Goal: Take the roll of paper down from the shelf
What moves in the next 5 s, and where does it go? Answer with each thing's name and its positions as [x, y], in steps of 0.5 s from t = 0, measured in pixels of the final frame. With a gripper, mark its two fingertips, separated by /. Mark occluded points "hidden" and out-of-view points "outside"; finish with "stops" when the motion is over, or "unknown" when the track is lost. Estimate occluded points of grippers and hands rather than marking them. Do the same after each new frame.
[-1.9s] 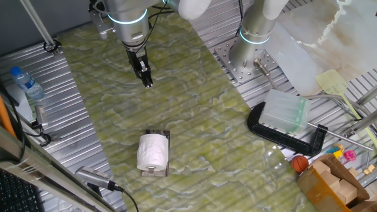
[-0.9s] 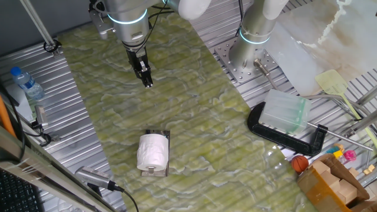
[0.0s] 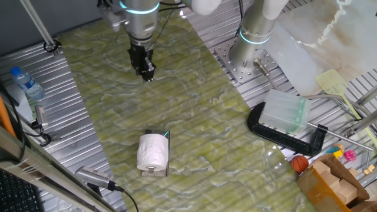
gripper: [147, 84]/[138, 73] [142, 80]/[141, 79] [142, 79]/[142, 79] [142, 79]/[142, 79] [142, 80]/[142, 80] [138, 83]/[138, 83] [132, 92]/[132, 92] [129, 112]/[129, 112] [131, 123]/[131, 123] [130, 132]/[130, 132] [129, 135]/[129, 135]

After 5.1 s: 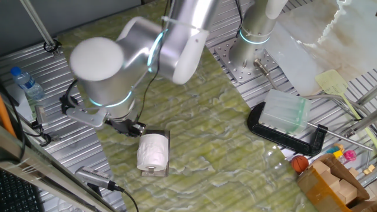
gripper: [130, 135]/[129, 135] [133, 136]/[127, 134] [139, 139]/[129, 138] [147, 139]/[124, 136] [149, 138]/[121, 136] [157, 140]/[128, 140] [166, 144]/[138, 141] [167, 145]/[138, 143] [163, 150]/[135, 149] [162, 151]/[134, 150] [166, 155]/[138, 154]

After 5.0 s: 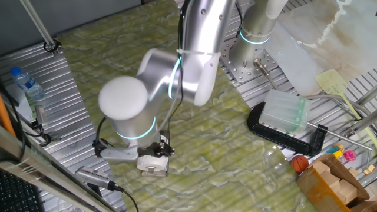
white toilet paper roll: [153, 153] [153, 153] [153, 153] [153, 153] [153, 153] [153, 153] [153, 153] [152, 154] [151, 153] [152, 149] [154, 143]
gripper: [166, 155]/[138, 154] [166, 153]/[138, 154] [167, 152]/[139, 152] [166, 150]/[139, 150] [165, 152]/[138, 151] [165, 152]/[139, 151] [165, 153]/[140, 151] [161, 153]/[143, 152] [160, 151]/[143, 151] [161, 146]/[144, 145] [163, 140]/[146, 140]

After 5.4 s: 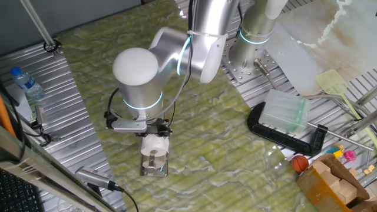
white toilet paper roll: [155, 138] [157, 131] [157, 126] [159, 118] [159, 110] [158, 102] [156, 97] [147, 94] [145, 95] [144, 97] [145, 99]
gripper: [163, 136]/[146, 136] [164, 129]/[147, 130] [164, 122]/[147, 123] [166, 116]/[149, 117] [168, 108]/[151, 110] [167, 99]/[150, 98] [162, 97]/[148, 90] [152, 97]/[142, 86] [144, 100]/[137, 88] [149, 102]/[143, 89] [149, 106]/[143, 93]

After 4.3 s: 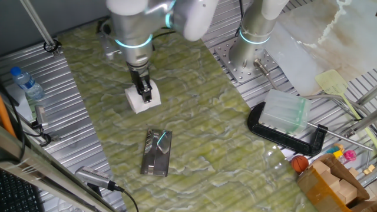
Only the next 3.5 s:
white toilet paper roll: [143, 97] [144, 98] [145, 100] [147, 102] [149, 107] stops
gripper: [147, 101]/[140, 88] [149, 105]/[143, 93] [150, 105]/[143, 93] [150, 105]/[143, 92] [151, 107]/[141, 90] [147, 103]/[138, 88] [144, 100]/[134, 85] [138, 99]/[132, 90]

